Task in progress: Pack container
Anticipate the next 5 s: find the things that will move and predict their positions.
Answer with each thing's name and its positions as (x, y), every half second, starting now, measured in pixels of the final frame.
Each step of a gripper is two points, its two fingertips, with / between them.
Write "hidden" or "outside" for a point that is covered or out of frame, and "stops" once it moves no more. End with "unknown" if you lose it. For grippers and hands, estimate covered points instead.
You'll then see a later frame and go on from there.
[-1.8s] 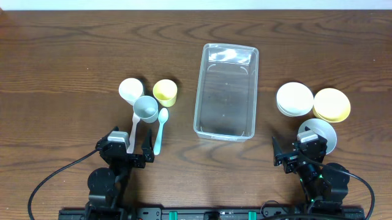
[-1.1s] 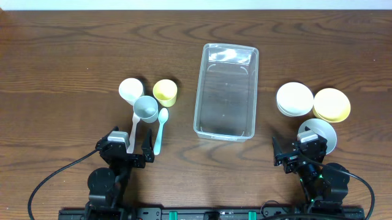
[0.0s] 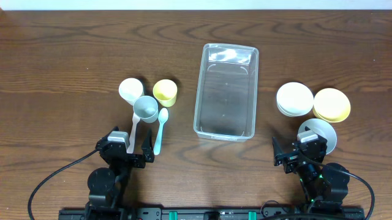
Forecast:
light blue bowl: (317, 137) (317, 137) (317, 137) (317, 137) (317, 137) (318, 139) (312, 134) (284, 98) (250, 72) (227, 67) (229, 73)
robot's right gripper: (273, 138)/(304, 129) (261, 143)/(288, 130) (282, 111)/(314, 109) (323, 105)/(349, 122) (329, 131)/(349, 149) (326, 147)/(337, 158) (332, 159)/(332, 159) (323, 115)/(323, 115) (255, 67)/(255, 67) (240, 73)/(240, 73) (237, 64)/(247, 65)

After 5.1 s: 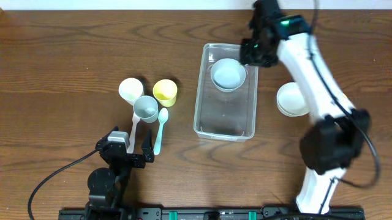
yellow bowl: hidden (331, 105) (331, 105) (332, 108) (323, 105) (266, 53) (229, 63) (226, 66) stops
robot's right gripper: (243, 59)/(256, 61) (335, 69)/(357, 82) (342, 116)/(355, 129) (344, 124)/(344, 124) (356, 121)/(356, 121) (287, 60)/(287, 60) (246, 68)/(246, 68) (241, 69)/(245, 70) (254, 62)/(268, 67) (312, 91)/(331, 101) (304, 111)/(312, 116)

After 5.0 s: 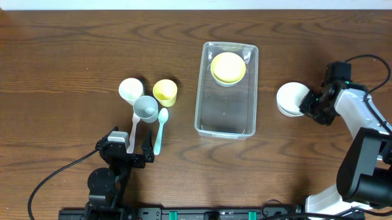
white bowl: (295, 99) (302, 86) (251, 68) (230, 63) (228, 67) stops
robot's right gripper: (304, 111)/(312, 116) (318, 94)/(318, 94) (258, 57)/(258, 57) (241, 67)/(241, 67) (235, 53)/(249, 56) (250, 80)/(252, 80) (243, 113)/(243, 113) (252, 112)/(252, 112) (263, 100)/(263, 100) (317, 67)/(347, 82) (316, 70)/(347, 84)

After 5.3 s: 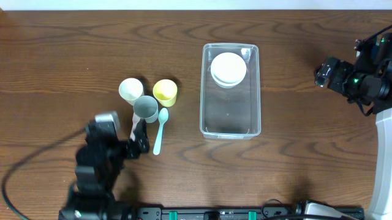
grey-blue cup: (146, 109) (146, 109) (146, 109) (146, 109) (147, 113) (170, 108) (209, 95) (215, 95) stops
robot's left gripper: (111, 121)/(144, 120) (117, 108)/(149, 104) (124, 118)/(148, 111) (129, 116)/(141, 111) (135, 116)/(135, 116) (145, 100)/(146, 100) (204, 87)/(204, 88) (206, 95)/(207, 95) (201, 89)/(213, 94) (171, 75)/(188, 81) (105, 82)/(123, 79)

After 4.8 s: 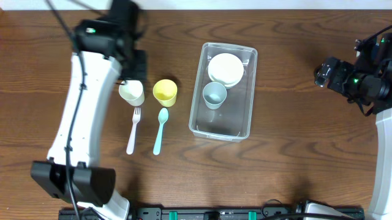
white cup: (132, 92) (131, 89) (130, 86) (157, 84) (212, 86) (214, 94) stops
yellow cup: (165, 93) (165, 93) (165, 93) (165, 93) (165, 93) hidden (165, 93) (165, 93) (162, 94) (173, 75) (205, 82)
robot's left gripper: (118, 71)/(138, 72) (115, 96)/(130, 92) (124, 96)/(125, 96) (135, 62)/(135, 62) (203, 82)/(204, 83) (193, 82)/(212, 90) (140, 65)/(167, 69) (141, 92)/(159, 91) (153, 98)/(153, 98) (171, 61)/(172, 61) (202, 78)/(202, 79)

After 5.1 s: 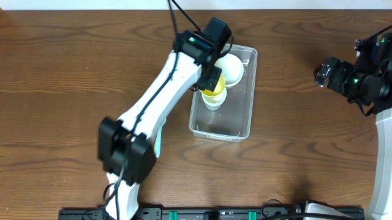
pale pink fork: hidden hidden (134, 132) (134, 132) (134, 132) (134, 132) (145, 120) (173, 86) (233, 108) (237, 113) (238, 114)
robot's left gripper: (201, 83)/(202, 83) (195, 87)/(209, 93) (124, 84)/(148, 86) (118, 119)/(138, 119) (123, 133)/(141, 132) (130, 132)/(135, 132) (133, 134)/(134, 134) (173, 89)/(173, 89) (233, 106)/(234, 106) (227, 101)/(238, 106) (152, 100)/(168, 102)

